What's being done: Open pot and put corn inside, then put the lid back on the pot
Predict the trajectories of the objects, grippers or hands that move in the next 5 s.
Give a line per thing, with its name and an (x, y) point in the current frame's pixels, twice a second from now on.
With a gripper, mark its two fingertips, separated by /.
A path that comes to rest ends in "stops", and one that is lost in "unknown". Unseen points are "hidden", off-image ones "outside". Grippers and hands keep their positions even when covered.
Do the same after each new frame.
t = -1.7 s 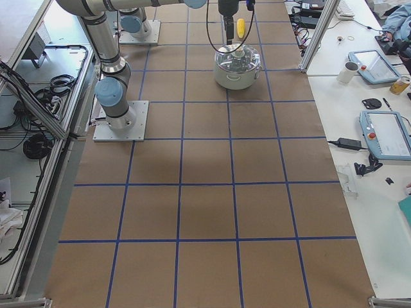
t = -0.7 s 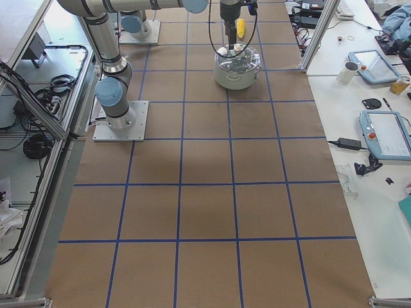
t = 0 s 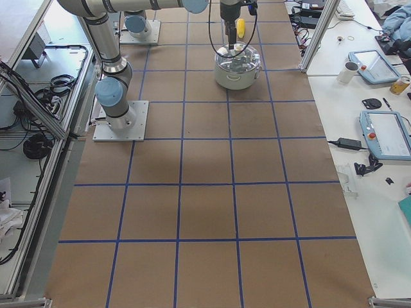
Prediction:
robot's left gripper: outside outside (224, 6)/(237, 9) (230, 14)/(243, 16) (231, 20)/(243, 21) (233, 24)/(246, 25) (233, 25)/(246, 27) (235, 27)/(247, 28) (238, 28)/(245, 28) (241, 22)/(247, 21) (244, 18)/(249, 18)
robot's right gripper: (228, 36)/(231, 49) (228, 36)/(231, 49) (228, 35)/(231, 49) (236, 35)/(238, 48) (246, 29)/(246, 42) (247, 31)/(243, 43) (245, 41)/(240, 52) (243, 46)/(239, 56) (243, 48)/(238, 58) stops

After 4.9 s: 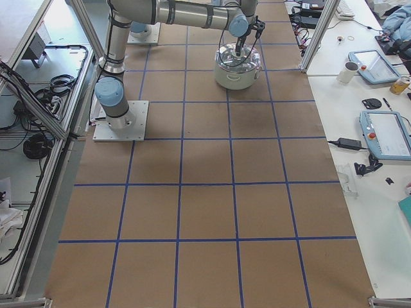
glass pot lid: (238, 58) (236, 60) (235, 63) (233, 69) (232, 75) (231, 82) (231, 82) (231, 80) (234, 73) (240, 60) (242, 51)
robot's left gripper: (243, 19)/(248, 19) (245, 15)/(250, 14) (246, 18)/(251, 17) (243, 29)/(249, 28) (239, 42)/(245, 41) (237, 50)/(243, 49) (236, 54)/(242, 53) (230, 55)/(245, 53) (231, 50)/(245, 51) (237, 29)/(249, 32) (234, 5)/(243, 10)
robot's right gripper: (241, 50)/(238, 56) (241, 45)/(238, 51) (238, 47)/(238, 53) (234, 65)/(236, 73) (233, 72)/(236, 80) (233, 72)/(235, 80) (233, 72)/(235, 80) (233, 71)/(235, 79) (234, 61)/(236, 69) (241, 49)/(242, 57) (245, 43)/(245, 49)

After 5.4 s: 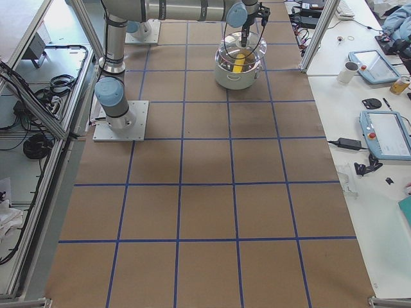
glass pot lid: (243, 47) (241, 52) (241, 54) (240, 55) (240, 55) stops
robot's left gripper: outside/(237, 1) outside outside stops
robot's right gripper: (245, 40)/(244, 47) (245, 43)/(243, 50) (243, 46)/(242, 53) (243, 48)/(241, 54) (242, 48)/(241, 55) (242, 48)/(240, 55) (241, 49)/(239, 55) (240, 49)/(238, 56) (240, 49)/(237, 57) (241, 42)/(238, 52) (237, 32)/(236, 45)

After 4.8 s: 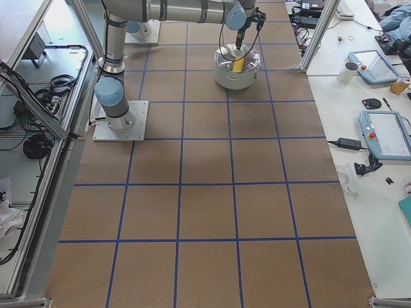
robot's right gripper: (240, 34)/(238, 46) (232, 32)/(234, 44) (223, 33)/(227, 45) (223, 34)/(227, 46) (226, 34)/(230, 45) (229, 35)/(233, 47) stops

